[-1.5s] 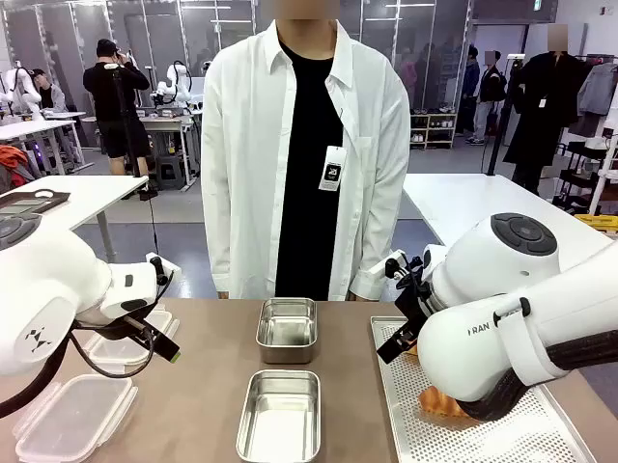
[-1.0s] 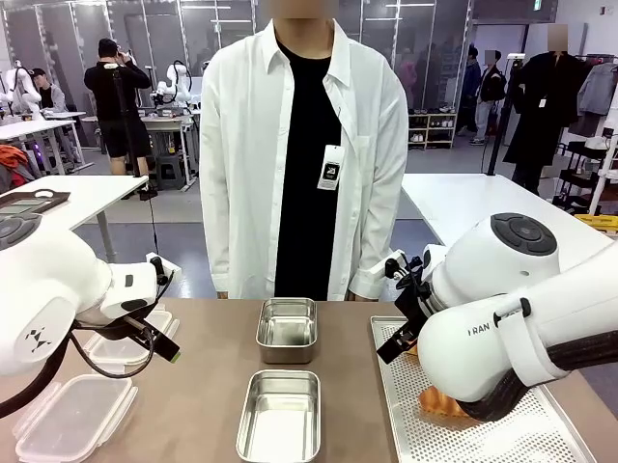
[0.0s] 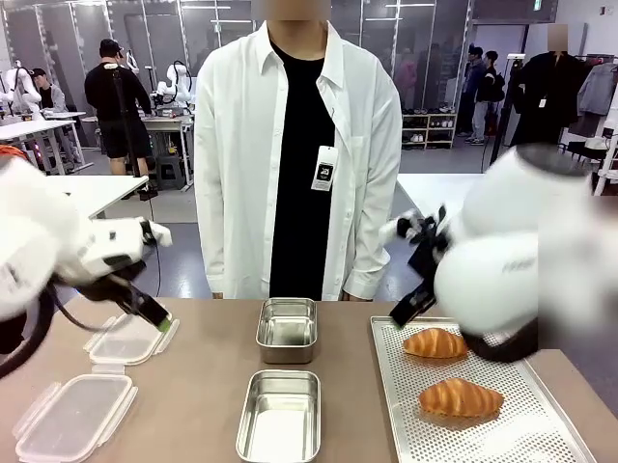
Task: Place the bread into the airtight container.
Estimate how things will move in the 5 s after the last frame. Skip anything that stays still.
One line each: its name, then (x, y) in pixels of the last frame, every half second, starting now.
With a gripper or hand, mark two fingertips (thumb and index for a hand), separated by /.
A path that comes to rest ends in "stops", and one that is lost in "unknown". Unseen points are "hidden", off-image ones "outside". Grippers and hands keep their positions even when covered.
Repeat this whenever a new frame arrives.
robot's left gripper: (173, 332)/(143, 313) (79, 245)/(58, 231) outside outside stops
robot's right gripper: (430, 304)/(396, 326) (529, 228)/(498, 248) outside outside outside (547, 209)/(566, 256) (496, 288)/(506, 330) (476, 336)/(482, 375) (471, 358)/(477, 395) (464, 368)/(473, 404) (456, 376)/(464, 411)

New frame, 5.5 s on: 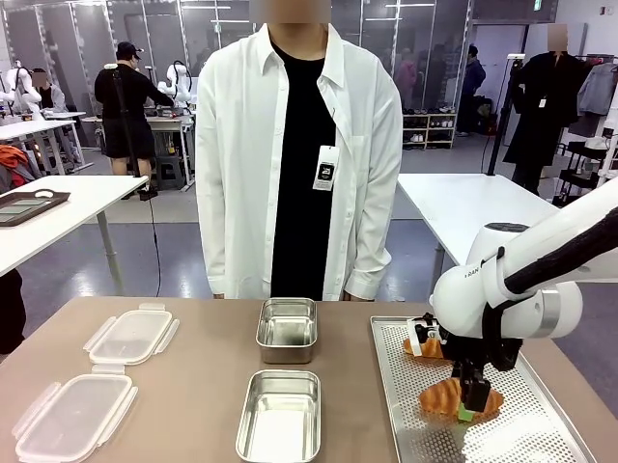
large golden croissant: (461, 397) (460, 392) (466, 340) (407, 316) (317, 357) (293, 369) (300, 375) (290, 391) (286, 398) (287, 397) (283, 414)
robot's right gripper: (457, 391)/(462, 416) (456, 391)/(460, 408) (458, 342)/(461, 354) (401, 321)/(401, 334) (308, 364)/(304, 380) (304, 363)/(292, 375) (315, 375)/(296, 380) (304, 403)/(283, 401) (299, 405)/(279, 403) (299, 405)/(279, 403) (312, 406)/(268, 403)

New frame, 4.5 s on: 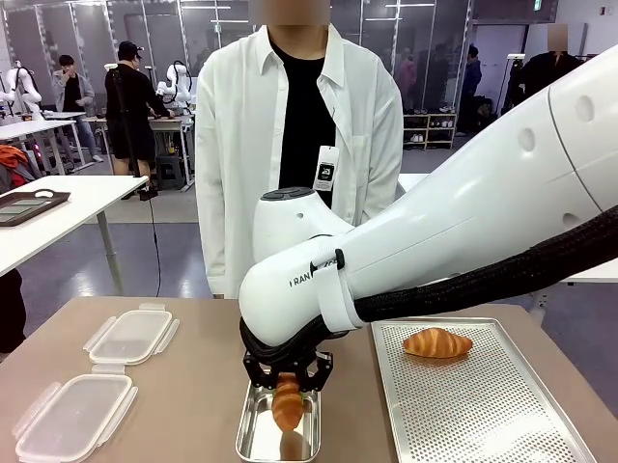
large golden croissant: (287, 397) (283, 414) (280, 431) stops
translucent plastic clip lid: (75, 417) (75, 417) (75, 417) (75, 417) (75, 417) (75, 417) (75, 417) (75, 417) (75, 417) (78, 416) (201, 388)
hand on the left: (224, 302)/(219, 311) (224, 302)/(220, 311) (225, 302)/(220, 311) (225, 302)/(220, 311) (225, 302)/(220, 311) (225, 302)/(220, 311) (226, 302)/(221, 311) (219, 305)/(213, 314) (181, 328)/(166, 336) (151, 368)/(126, 377) (197, 372)/(180, 383)
hand on the right: (345, 301)/(351, 311) (345, 301)/(351, 311) (345, 301)/(351, 311) (345, 301)/(351, 311) (345, 301)/(351, 311) (345, 301)/(351, 311) (345, 301)/(351, 311) (344, 298)/(348, 308) (336, 286)/(333, 301) (330, 312)/(324, 329) (324, 349)/(332, 366)
robot's right gripper: (299, 405)/(279, 403) (312, 406)/(268, 403) (315, 407)/(263, 403) (317, 409)/(265, 404) (315, 409)/(263, 404) (315, 409)/(263, 404) (314, 396)/(260, 391) (407, 310)/(347, 308) (482, 274)/(434, 273) (470, 293)/(435, 297) outside/(610, 239)

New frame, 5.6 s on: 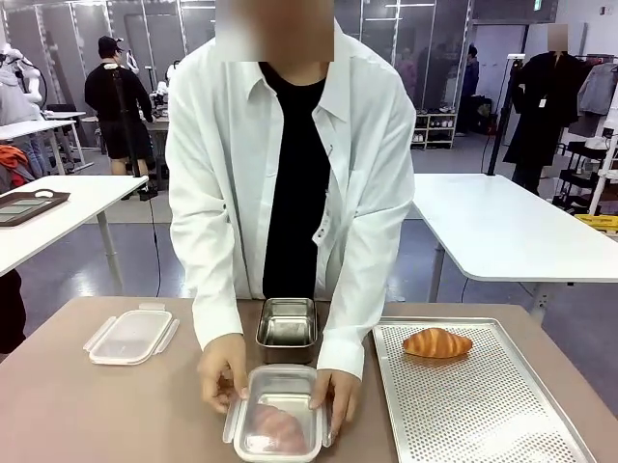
hand on the left: (244, 396)/(228, 410) (245, 398)/(238, 416) (281, 424)/(278, 461) (256, 378)/(255, 406) (214, 305)/(215, 318) (253, 297)/(247, 308) (280, 295)/(274, 306) (276, 293)/(270, 301) (261, 293)/(256, 300) (248, 294)/(243, 302) (240, 295)/(235, 303)
hand on the right: (314, 406)/(333, 434) (315, 409)/(323, 431) (276, 365)/(280, 399) (325, 325)/(332, 350) (378, 272)/(388, 288) (351, 305)/(356, 314) (347, 301)/(353, 310) (380, 301)/(385, 310) (367, 301)/(372, 311) (345, 303)/(351, 312) (340, 302)/(345, 312)
robot's right gripper: outside outside outside outside outside outside (566, 260)/(560, 293) (490, 281)/(484, 313) (470, 292)/(464, 320) (471, 291)/(466, 318) (447, 303)/(452, 330)

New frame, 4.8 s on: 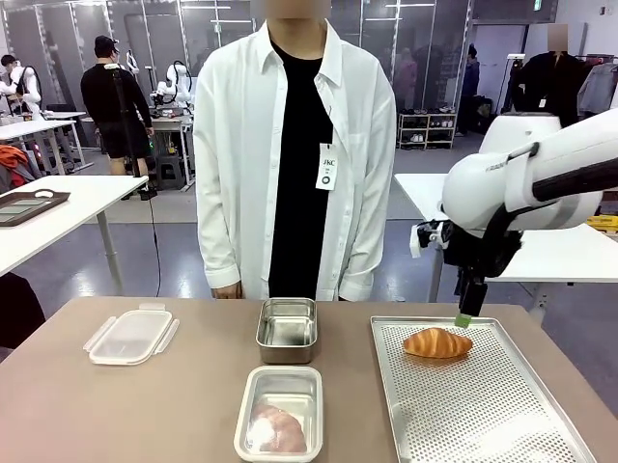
small golden croissant: (437, 343) (437, 343) (437, 343) (437, 343) (437, 343) (437, 343) (441, 329) (442, 306) (378, 300) (314, 302) (279, 308)
robot's right gripper: (460, 297)/(460, 325) (436, 307)/(445, 332) (433, 317)/(442, 340) (434, 320)/(443, 345) (435, 333)/(443, 358) (434, 340)/(439, 357) (438, 333)/(441, 344) (442, 306)/(445, 315) (378, 300)/(378, 309) (311, 306)/(307, 316) (282, 307)/(277, 318)

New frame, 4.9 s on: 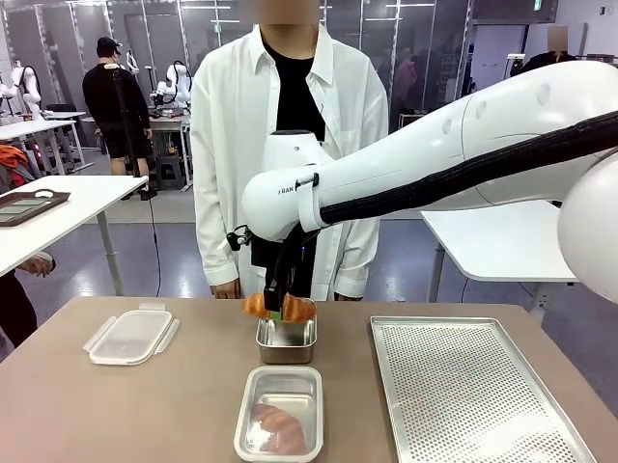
small golden croissant: (279, 308) (279, 308) (287, 307) (288, 310) (286, 314) (286, 320) (287, 327) stops
robot's right gripper: (282, 309)/(277, 319) (282, 309)/(277, 319) (294, 306)/(285, 316) (293, 310)/(277, 313) (295, 316)/(278, 315) (300, 320)/(274, 319) (309, 317)/(272, 315) (307, 317)/(270, 315) (307, 317)/(270, 315) (308, 316)/(271, 315) (334, 266)/(294, 267)

